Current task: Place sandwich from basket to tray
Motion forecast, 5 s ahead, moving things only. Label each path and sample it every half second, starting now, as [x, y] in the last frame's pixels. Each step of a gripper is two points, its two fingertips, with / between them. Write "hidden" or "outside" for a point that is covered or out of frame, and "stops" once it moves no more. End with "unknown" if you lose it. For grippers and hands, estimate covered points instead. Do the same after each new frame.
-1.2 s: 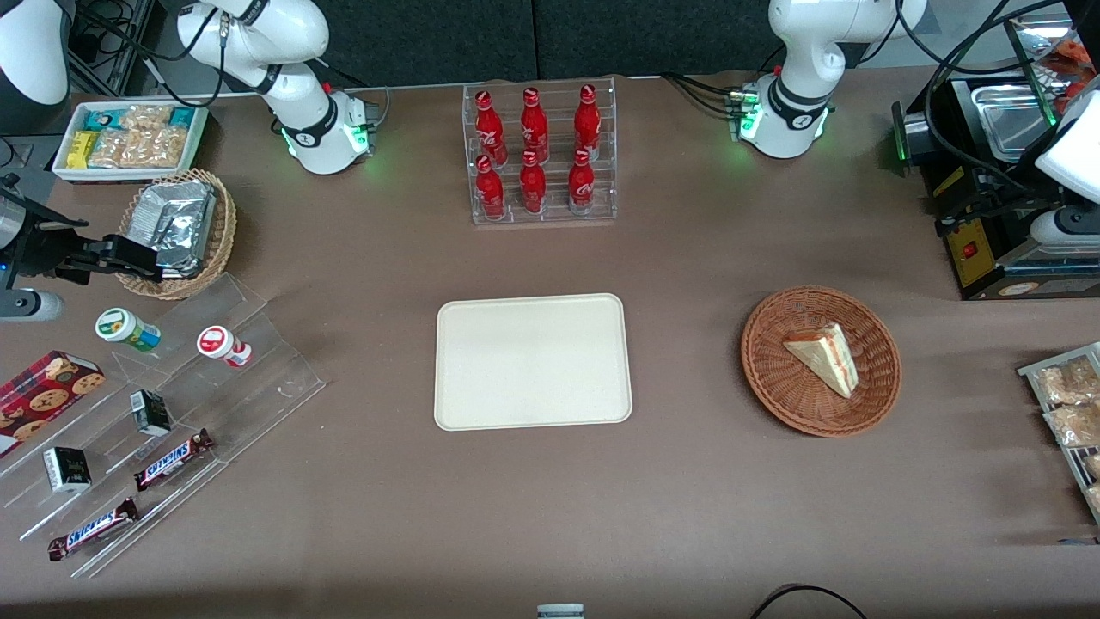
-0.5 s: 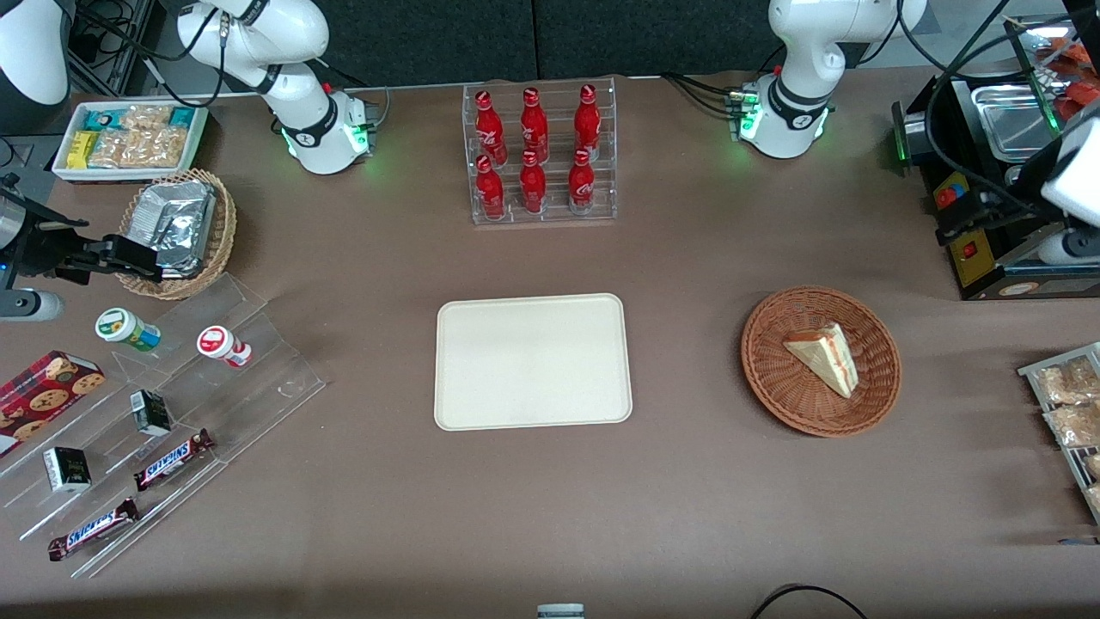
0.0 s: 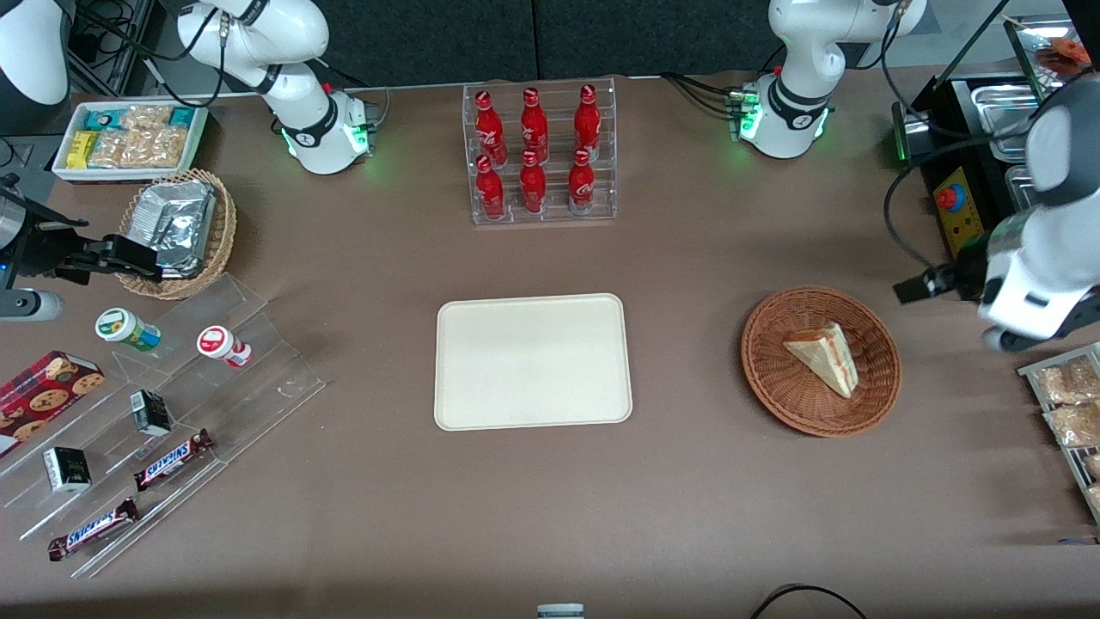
triangular sandwich: [825, 358] [825, 358] [825, 358] [825, 358] [826, 358] [822, 349] [755, 323] [622, 315] [552, 341] [540, 368] [536, 365]
gripper: [899, 293]/[956, 268] [861, 347]/[900, 313] [834, 356]/[870, 325] [817, 364]/[851, 334] [811, 360]/[837, 336] [835, 344]/[844, 335] [742, 308]/[754, 298] [603, 284]/[612, 281] [542, 320]/[551, 319] [537, 355]/[545, 355] [532, 350]/[544, 350]

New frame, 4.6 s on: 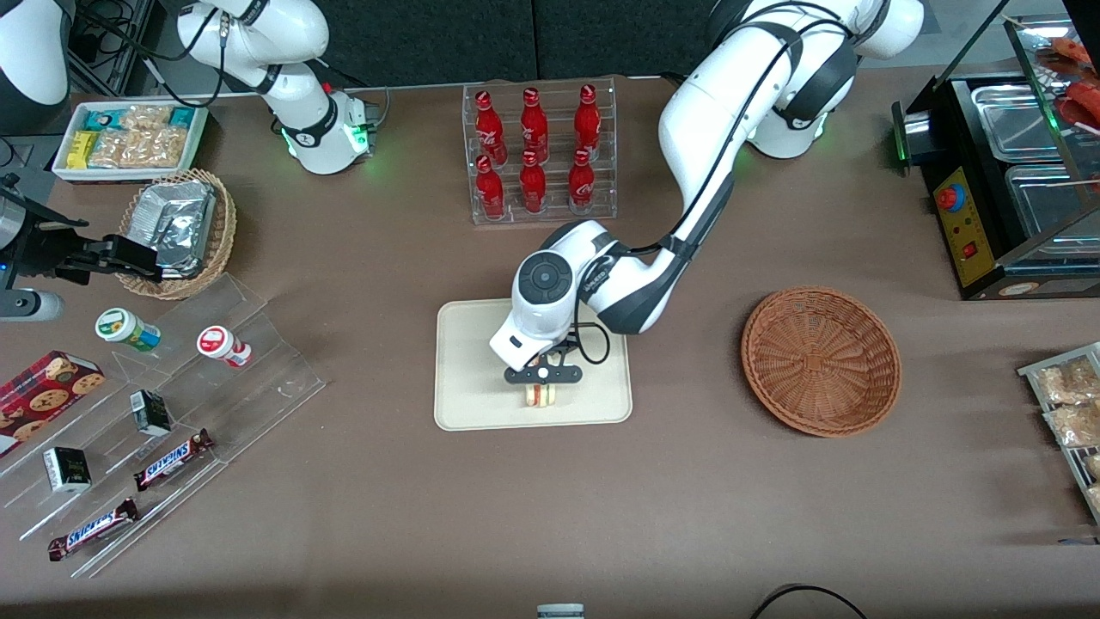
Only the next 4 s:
gripper: [537, 355]/[544, 355] [527, 351]/[549, 351] [551, 346]/[604, 340] [701, 343]/[760, 340] [839, 307]/[902, 308] [900, 267]/[968, 264] [900, 264]/[968, 261] [920, 245]/[990, 241] [931, 230]/[1004, 226]

